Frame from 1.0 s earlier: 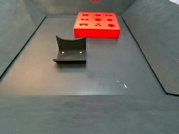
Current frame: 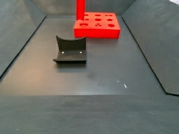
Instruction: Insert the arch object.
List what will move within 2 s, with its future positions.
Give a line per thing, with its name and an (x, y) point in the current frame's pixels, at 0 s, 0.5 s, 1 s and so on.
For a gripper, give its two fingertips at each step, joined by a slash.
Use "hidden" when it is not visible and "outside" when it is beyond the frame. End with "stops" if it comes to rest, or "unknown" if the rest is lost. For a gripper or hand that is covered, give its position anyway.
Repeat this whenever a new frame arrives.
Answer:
red arch peg: (81, 7) (82, 11) (85, 12) (87, 14) (87, 17)
robot gripper: outside (78, 2)/(88, 2) (80, 3)/(90, 3) (83, 7)/(93, 7) (82, 11)/(92, 11)

